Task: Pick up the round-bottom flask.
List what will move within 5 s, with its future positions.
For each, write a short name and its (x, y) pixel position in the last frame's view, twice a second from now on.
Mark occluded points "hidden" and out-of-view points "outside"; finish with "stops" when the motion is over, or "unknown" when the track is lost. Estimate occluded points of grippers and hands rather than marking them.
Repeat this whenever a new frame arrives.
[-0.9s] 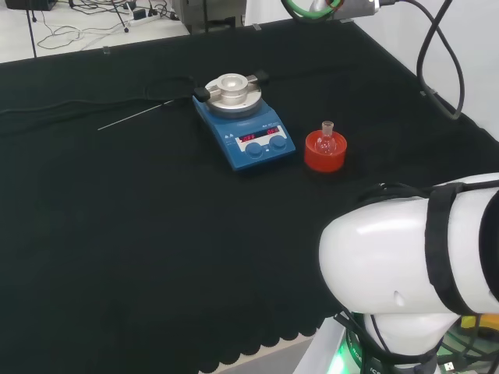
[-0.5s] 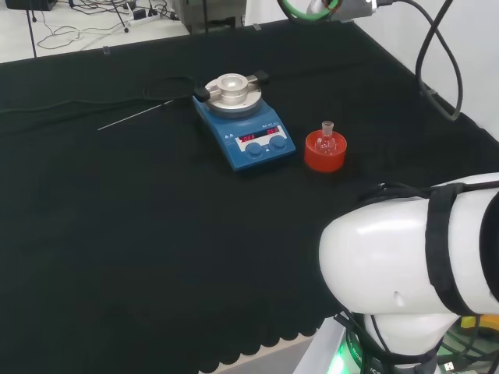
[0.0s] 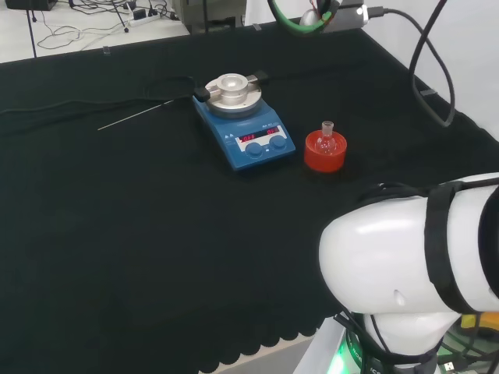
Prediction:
robot's hand: outside outside (282, 14) (299, 35) (311, 60) (320, 83) (324, 104) (331, 118) (333, 121) (325, 126) (325, 127)

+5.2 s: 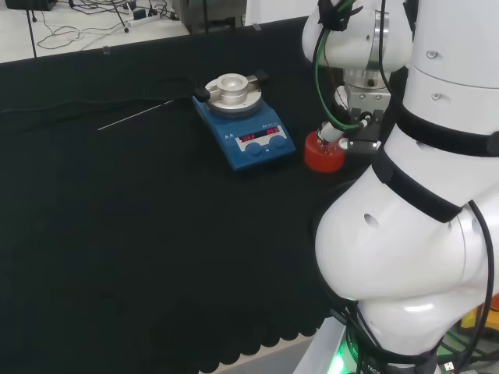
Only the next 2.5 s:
clear glass round-bottom flask: (326, 140) (326, 140) (326, 140) (325, 140) (324, 131) (324, 114)
robot's hand: (329, 126) (327, 128) (327, 130) (329, 133) (328, 125) (327, 110)

